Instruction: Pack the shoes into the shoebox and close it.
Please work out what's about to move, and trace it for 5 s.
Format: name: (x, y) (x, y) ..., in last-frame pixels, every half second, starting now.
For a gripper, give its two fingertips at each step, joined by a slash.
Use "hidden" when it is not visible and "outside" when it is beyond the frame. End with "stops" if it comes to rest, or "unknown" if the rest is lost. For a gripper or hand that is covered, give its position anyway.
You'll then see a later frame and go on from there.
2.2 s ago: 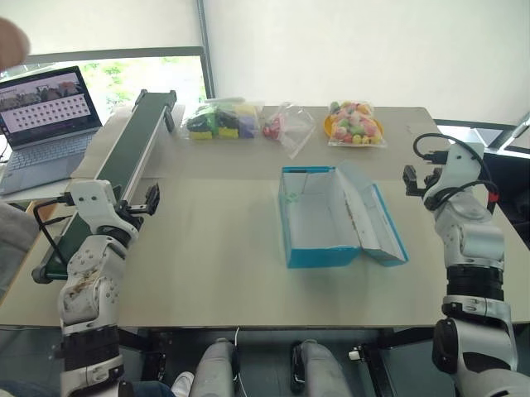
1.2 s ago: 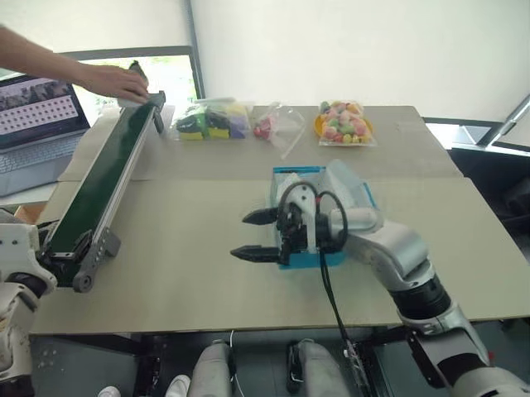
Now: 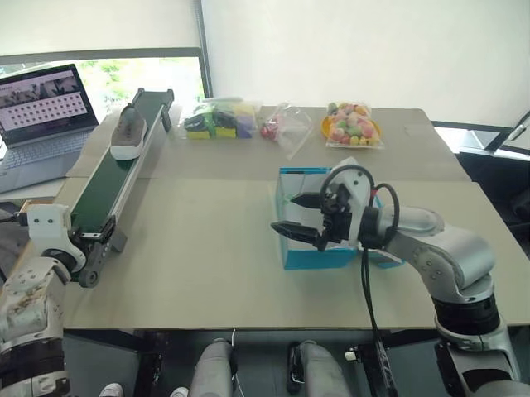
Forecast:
grey shoe with white sole: (128, 133) (114, 162) (101, 188) (96, 198) (117, 192) (170, 175) (223, 158) (258, 154) (262, 154) (267, 154) (310, 177)
left gripper: (70, 216)/(113, 216) (69, 215)/(112, 215) (70, 215)/(109, 213) (77, 214)/(103, 211) (105, 207)/(119, 206) (158, 193)/(170, 194) (211, 179)/(221, 183) (243, 174)/(253, 178) (245, 175)/(257, 179) (247, 176)/(260, 181) (249, 191)/(262, 196)
right gripper: (271, 225)/(291, 199) (273, 224)/(293, 199) (274, 222)/(294, 197) (272, 215)/(293, 190) (265, 202)/(285, 180) (247, 187)/(265, 174) (229, 172)/(246, 167) (230, 157)/(246, 156) (241, 152)/(256, 150) (252, 146)/(265, 144) (294, 173)/(304, 169)

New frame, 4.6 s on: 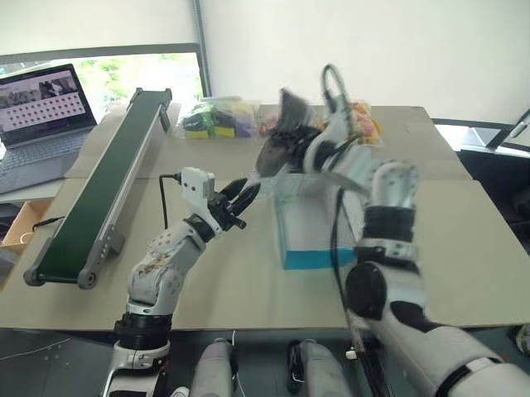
grey shoe with white sole: (286, 139) (316, 186) (326, 211) (323, 215) stops
left gripper: (247, 178)/(260, 184) (250, 194)/(262, 200) (250, 205)/(262, 209) (243, 199)/(256, 204) (214, 192)/(228, 195) (109, 191)/(134, 188) (60, 206)/(98, 199) (63, 213)/(104, 207) (69, 214)/(110, 209) (75, 214)/(116, 211) (75, 215)/(116, 213)
right gripper: (270, 136)/(283, 133) (300, 183)/(309, 177) (309, 202)/(317, 194) (301, 183)/(310, 177) (291, 173)/(303, 164) (273, 199)/(296, 178) (268, 226)/(290, 199) (269, 232)/(289, 204) stops

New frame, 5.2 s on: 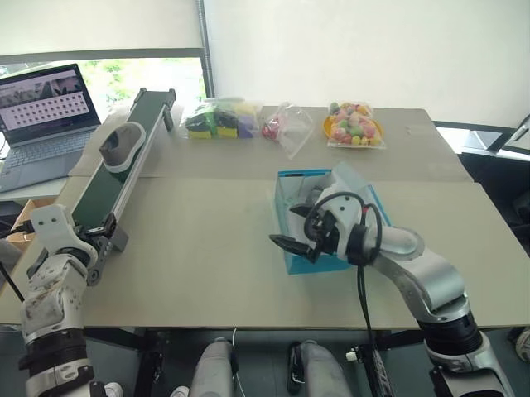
grey shoe with white sole: (123, 147) (108, 175) (93, 198) (140, 163) (204, 152) (231, 156) (258, 161) (286, 176) (303, 207) (294, 223) (302, 226)
left gripper: (71, 216)/(113, 214) (68, 217)/(109, 214) (61, 218)/(101, 217) (126, 188)/(148, 187) (194, 179)/(209, 177) (214, 186)/(233, 185) (234, 193)/(258, 192) (244, 207)/(270, 212) (249, 220)/(275, 228) (260, 222)/(286, 232) (261, 222)/(286, 232)
right gripper: (269, 237)/(289, 208) (265, 243)/(283, 213) (264, 241)/(282, 213) (262, 181)/(273, 171) (250, 168)/(260, 164) (255, 162)/(265, 159) (259, 156)/(270, 153) (286, 172)/(295, 167) (301, 203)/(309, 195) (291, 223)/(296, 214) (295, 174)/(302, 167)

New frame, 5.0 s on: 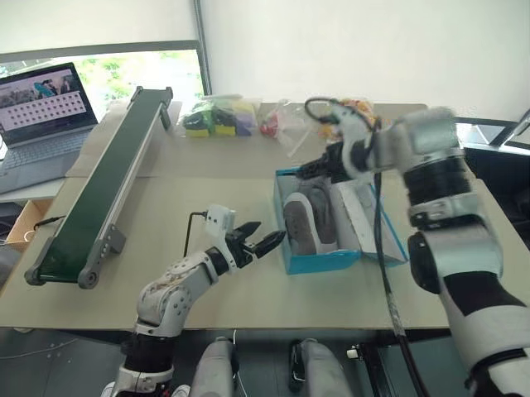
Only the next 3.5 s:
grey shoe with white sole: (320, 218) (326, 218) (322, 218) (320, 218) (326, 213) (322, 207) hidden hidden
grey shoe with white sole: (302, 226) (307, 227) (303, 225) (301, 225) (311, 222) (311, 218) hidden hidden
blue shoebox with hinged lid: (328, 221) (333, 221) (329, 220) (327, 219) (333, 214) (325, 200) (315, 209) (319, 210)
left gripper: (261, 222)/(286, 232) (254, 215)/(272, 239) (254, 214)/(270, 239) (257, 213)/(272, 238) (258, 208)/(272, 236) (253, 209)/(268, 236) (253, 210)/(267, 237) (235, 204)/(256, 224)
right gripper: (295, 174)/(302, 167) (376, 211)/(389, 207) (387, 250)/(400, 246) (373, 267)/(386, 262) (391, 237)/(402, 228) (402, 184)/(411, 186) (308, 185)/(316, 200) (308, 194)/(316, 194)

